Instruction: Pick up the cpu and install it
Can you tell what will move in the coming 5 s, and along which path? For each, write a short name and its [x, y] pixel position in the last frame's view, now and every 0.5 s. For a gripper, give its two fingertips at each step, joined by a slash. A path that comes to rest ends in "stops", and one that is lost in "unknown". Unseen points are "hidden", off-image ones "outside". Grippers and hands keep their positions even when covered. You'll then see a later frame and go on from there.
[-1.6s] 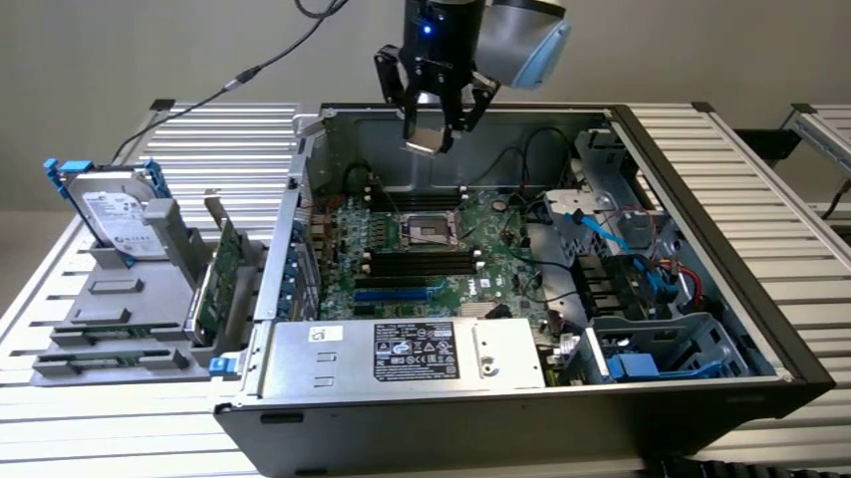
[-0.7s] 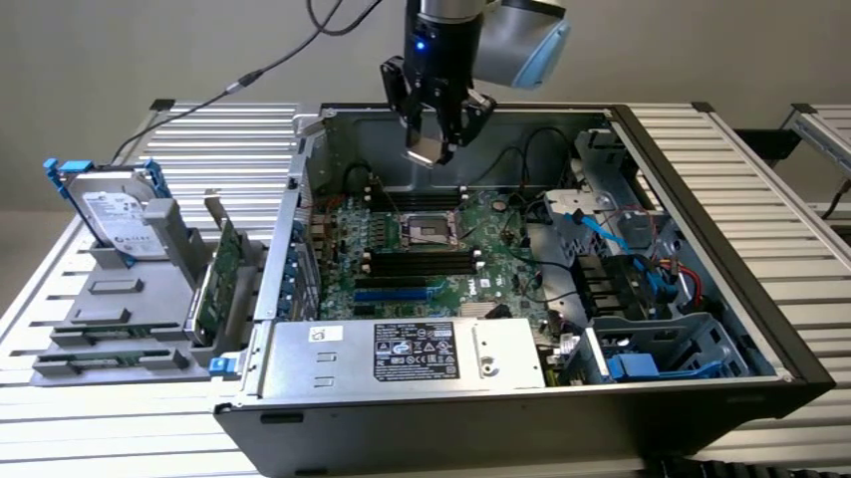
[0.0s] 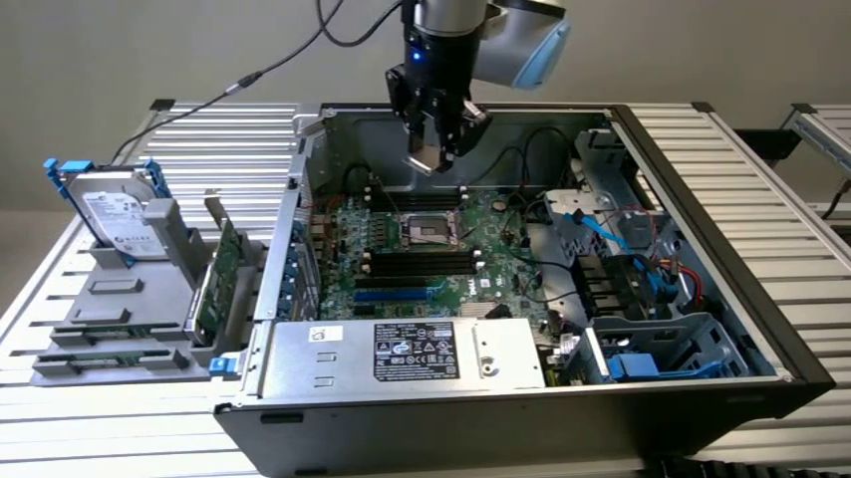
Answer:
silver square CPU: [425, 161] [426, 166] [427, 170] [427, 174] [427, 176] [427, 177] [428, 179] [428, 180] [429, 181] stops
gripper: [443, 169]/[417, 152] [442, 175]/[419, 157] [442, 180]/[421, 161] [441, 185]/[423, 165] [441, 187]/[425, 166] [441, 188]/[427, 166] [441, 191]/[428, 168] [441, 192]/[429, 170] [441, 194]/[431, 171] [440, 196]/[433, 173] [439, 201]/[434, 177]

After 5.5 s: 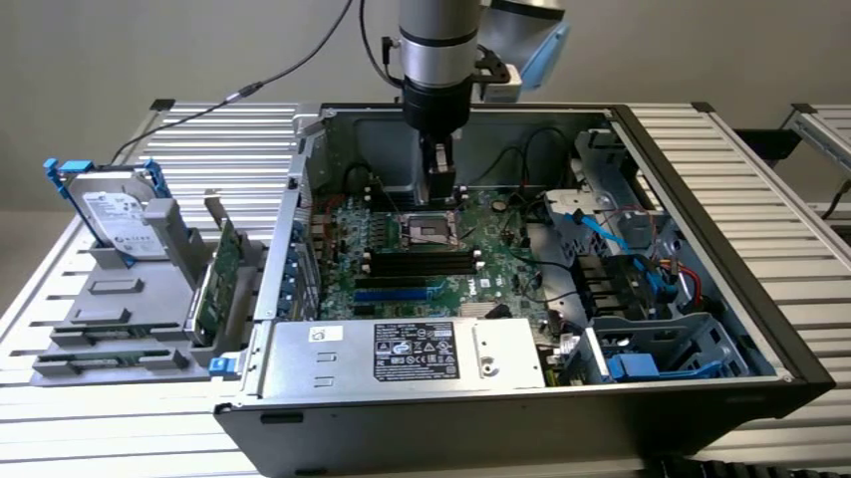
silver square CPU: [429, 191] [429, 197] [427, 202] [427, 207] [427, 211] [427, 215] [427, 219] stops
gripper: [436, 206]/[432, 183] [431, 212]/[428, 188] [430, 217]/[427, 193] [429, 222]/[427, 198] [429, 227]/[427, 203] [428, 231]/[427, 208] stops

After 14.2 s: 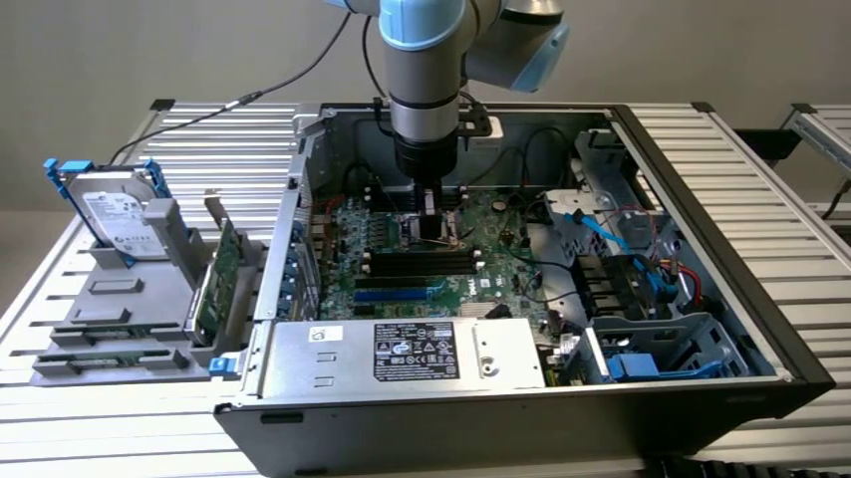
gripper: [430, 243]/[427, 216] [430, 243]/[427, 216] [430, 243]/[427, 216] [430, 243]/[427, 215] [430, 243]/[427, 215] [430, 241]/[428, 214] [431, 236]/[428, 209] [431, 229]/[428, 201] [431, 221]/[429, 200] [432, 211]/[431, 203] [439, 203]/[439, 202]

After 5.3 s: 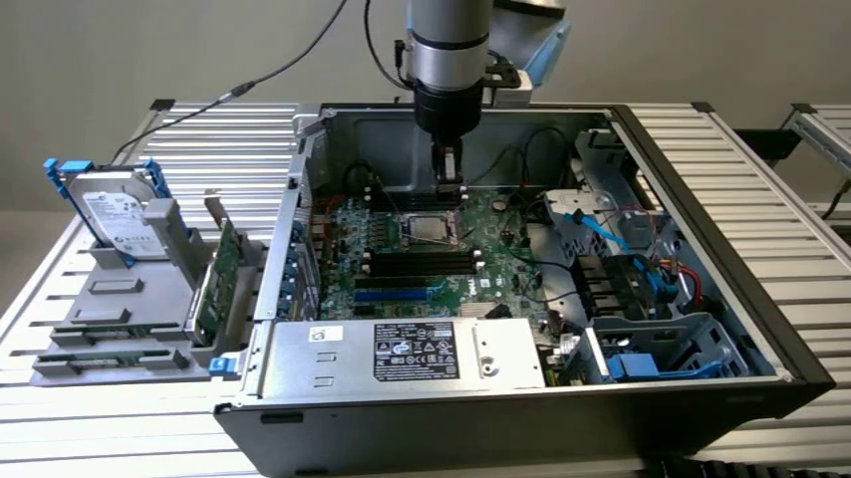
gripper: [444, 199]/[444, 199] [453, 194]/[453, 194] [465, 192]/[465, 192] [477, 191]/[477, 191] [491, 191]/[491, 190] [503, 190]/[503, 190] [504, 192]/[504, 192] [504, 197]/[503, 196] [503, 201]/[503, 201] stops

